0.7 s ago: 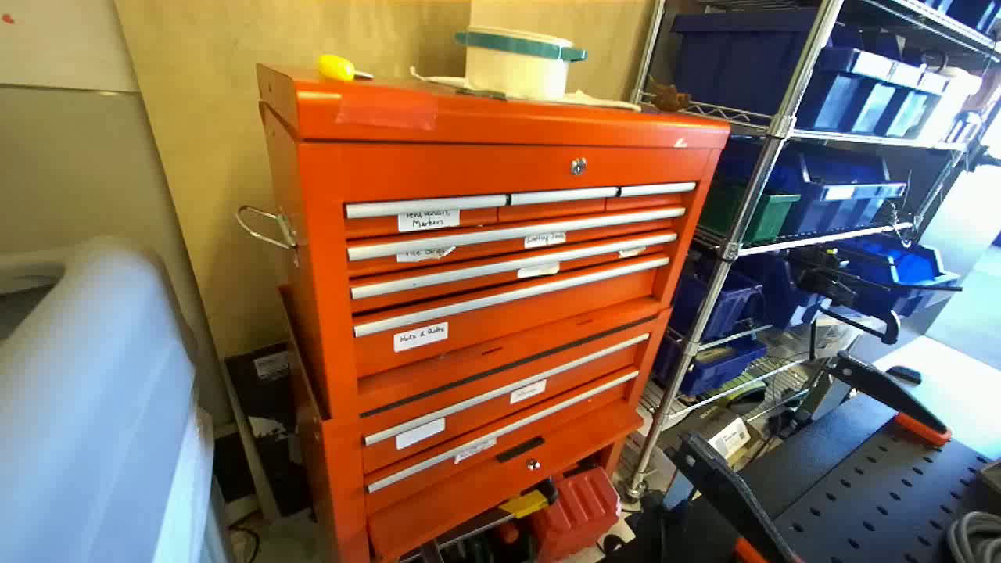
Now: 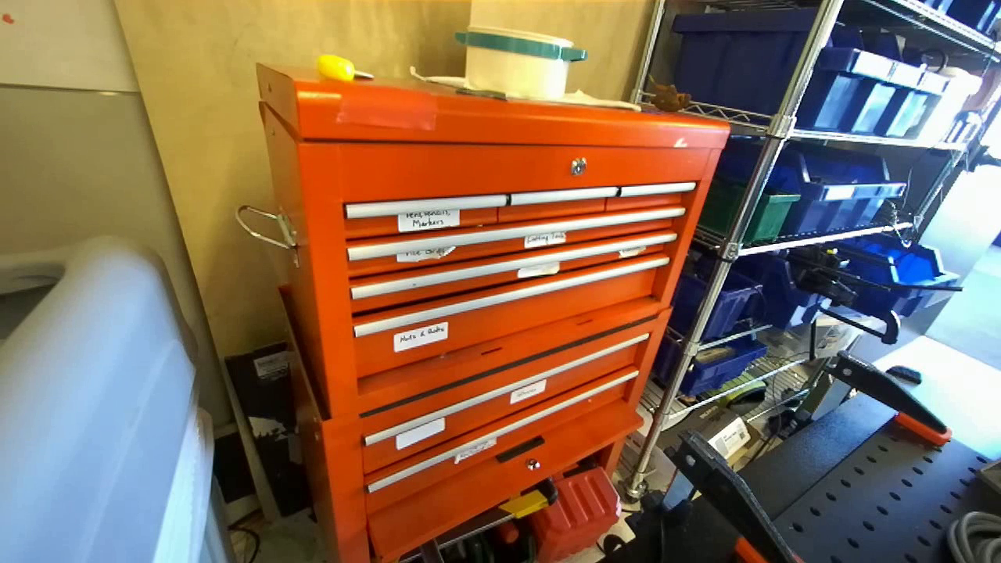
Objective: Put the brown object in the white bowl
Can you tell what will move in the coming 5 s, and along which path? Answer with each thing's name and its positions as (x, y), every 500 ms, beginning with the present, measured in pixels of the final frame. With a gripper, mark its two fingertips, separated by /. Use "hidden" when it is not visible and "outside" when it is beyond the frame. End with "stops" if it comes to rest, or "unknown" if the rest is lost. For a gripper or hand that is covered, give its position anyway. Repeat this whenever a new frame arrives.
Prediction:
small brown object: (669, 99) (669, 99) (669, 99) (669, 99) (669, 99) (669, 99) (669, 99) (669, 99) (669, 99) (667, 89) (661, 70)
black robot gripper: outside outside outside outside (743, 49)/(831, 59) (716, 59)/(785, 92) (688, 65)/(739, 105) (671, 77)/(715, 111) (658, 88)/(699, 113) (651, 84)/(688, 104) (647, 67)/(678, 83)

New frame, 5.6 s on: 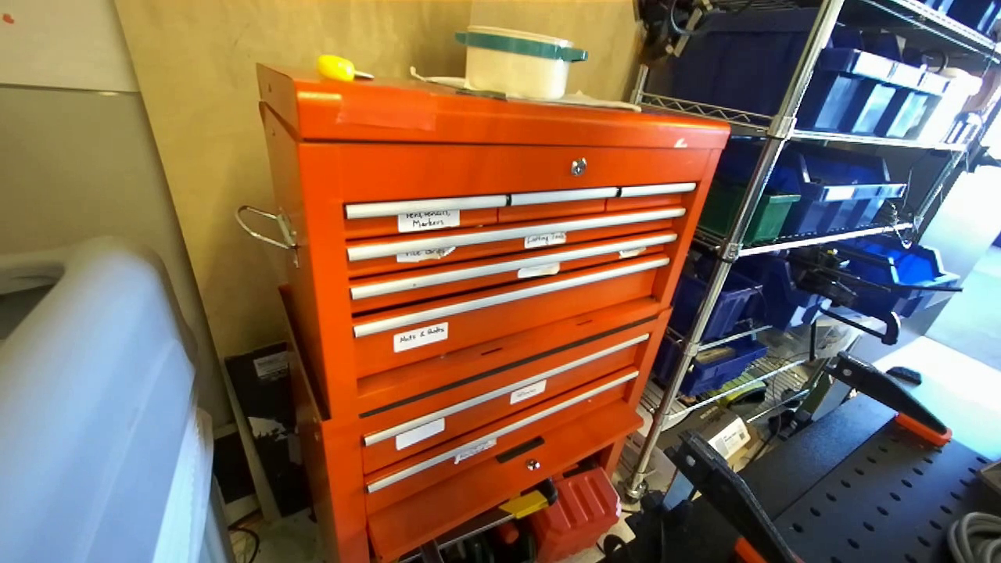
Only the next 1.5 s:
small brown object: (654, 47) hidden (526, 12) (518, 25)
black robot gripper: (643, 47)/(666, 58) outside outside (499, 33)/(524, 36)

